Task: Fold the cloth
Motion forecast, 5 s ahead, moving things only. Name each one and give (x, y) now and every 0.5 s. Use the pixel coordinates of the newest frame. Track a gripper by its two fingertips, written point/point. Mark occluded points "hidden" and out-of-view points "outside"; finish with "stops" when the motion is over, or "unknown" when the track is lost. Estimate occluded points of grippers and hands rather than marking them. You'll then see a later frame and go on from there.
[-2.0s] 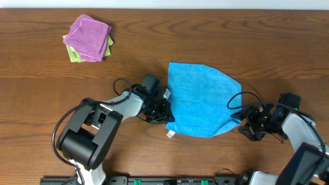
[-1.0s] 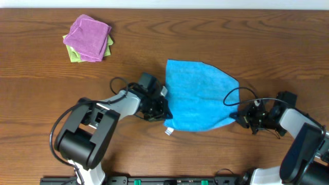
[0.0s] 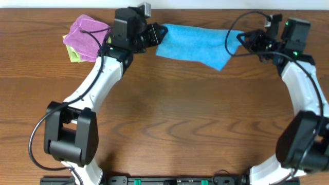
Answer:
blue cloth: (198, 45) (193, 34) (186, 49) (186, 70) (185, 77) (185, 76) (185, 75) (187, 66) stops
robot's left gripper: (166, 29)/(166, 29) (155, 14)/(155, 14) (150, 45)/(150, 45) (150, 74)/(150, 74) (158, 109)/(159, 108) (159, 91)/(160, 91) (155, 72)/(155, 72) (151, 59)/(152, 59) stops
robot's right gripper: (238, 35)/(238, 35) (235, 17)/(235, 17) (225, 53)/(225, 53) (223, 77)/(223, 77) (218, 111)/(218, 111) (221, 92)/(221, 92) (218, 76)/(218, 76) (219, 55)/(219, 55) (210, 57)/(210, 57) (214, 57)/(214, 57) (215, 54)/(217, 54)

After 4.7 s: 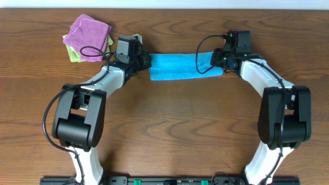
robot's left gripper: (150, 58)/(150, 58) (147, 58)/(151, 57) (134, 54)/(146, 50) (160, 52)/(160, 52) (159, 65)/(159, 65) (158, 67)/(159, 66) (158, 67)/(159, 67) (158, 68)/(158, 68) (158, 69)/(158, 69) (158, 66)/(159, 66) (158, 66)/(159, 66)
robot's right gripper: (215, 57)/(215, 57) (213, 53)/(220, 54) (208, 54)/(229, 60) (213, 57)/(230, 69) (211, 69)/(222, 84) (211, 66)/(221, 80) (211, 63)/(219, 77) (205, 59)/(211, 69) (204, 64)/(204, 64) (207, 61)/(207, 61) (197, 58)/(197, 58)

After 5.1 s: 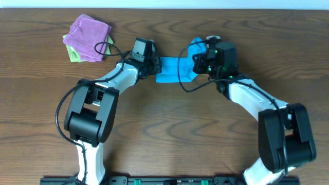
blue cloth: (181, 65) (176, 65) (173, 66) (172, 67) stops
robot's left gripper: (158, 66)/(159, 66) (159, 63)/(159, 63) (148, 49)/(148, 49) (131, 44)/(132, 44) (131, 44)/(132, 44) (129, 43)/(130, 43) (126, 40)/(126, 39) (124, 38)/(125, 38) (120, 36)/(121, 36) stops
robot's right gripper: (192, 56)/(192, 56) (183, 57)/(183, 57) (177, 59)/(177, 59) (170, 65)/(171, 65) (158, 66)/(168, 62) (147, 72)/(162, 67) (146, 80)/(164, 74) (142, 67)/(160, 60) (146, 63)/(165, 57) (140, 80)/(156, 75) (138, 79)/(155, 73)

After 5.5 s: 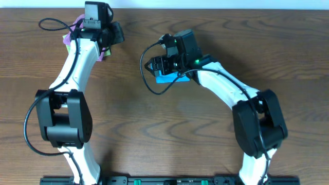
robot's left gripper: (117, 34)/(119, 34) (117, 34)/(119, 34) (115, 34)/(117, 34) (112, 33)/(114, 33) (105, 31)/(106, 31) (104, 30)/(106, 29) (104, 30)/(106, 29) (104, 29)/(105, 29) (99, 30)/(104, 28) (91, 32)/(112, 24) (109, 46)/(127, 36)
robot's right gripper: (146, 67)/(161, 63) (146, 73)/(161, 70) (142, 73)/(157, 70) (135, 82)/(149, 78) (128, 72)/(142, 68) (141, 63)/(158, 61) (144, 66)/(163, 64) (137, 74)/(155, 71) (136, 74)/(154, 71) (164, 50)/(186, 46) (214, 74)/(240, 71)

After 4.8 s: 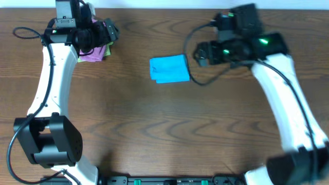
blue cloth: (170, 69) (170, 69) (170, 69) (170, 69) (171, 69) (172, 67) (168, 56) (125, 18) (98, 10) (94, 16) (94, 23)
robot's left gripper: (100, 41)/(120, 32) (129, 63)/(148, 54) (143, 76)/(159, 66) (152, 85)/(165, 73) (157, 84)/(169, 71) (167, 76)/(168, 75) (164, 58)/(164, 58) (117, 11)/(117, 11) (88, 11)/(88, 10) (87, 16)/(87, 15) (90, 28)/(90, 28)
robot's right gripper: (197, 57)/(222, 53) (227, 114)/(254, 112) (231, 125)/(257, 126) stops

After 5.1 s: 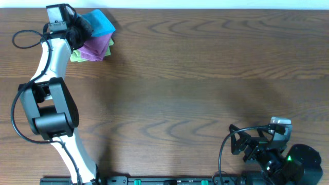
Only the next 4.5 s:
blue cloth: (95, 25) (91, 27) (87, 29) (84, 31) stops
robot's left gripper: (89, 30)/(89, 29) (83, 35)/(84, 34) (80, 41)/(83, 38) (68, 50)/(80, 40) (55, 35)/(72, 23) (80, 30)/(80, 30) (82, 35)/(82, 35) (74, 43)/(92, 33) (57, 37)/(82, 29) (50, 77)/(81, 71)

